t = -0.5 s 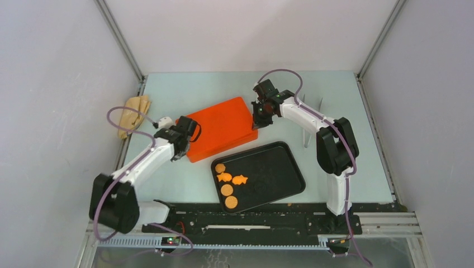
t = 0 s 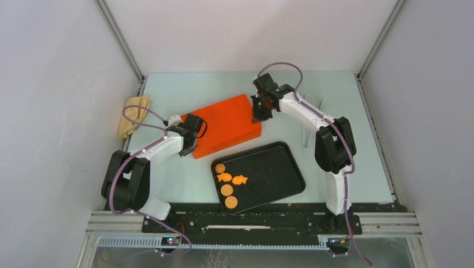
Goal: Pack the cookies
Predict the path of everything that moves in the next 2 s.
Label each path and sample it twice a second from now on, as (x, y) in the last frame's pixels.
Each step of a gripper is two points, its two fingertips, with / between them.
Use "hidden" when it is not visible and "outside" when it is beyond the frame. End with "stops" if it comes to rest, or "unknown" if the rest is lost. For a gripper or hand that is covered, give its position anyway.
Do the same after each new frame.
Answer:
robot's right gripper: (254, 122)/(254, 122) (245, 108)/(245, 108) (253, 115)/(253, 115) (259, 125)/(259, 125) (260, 127)/(260, 127)

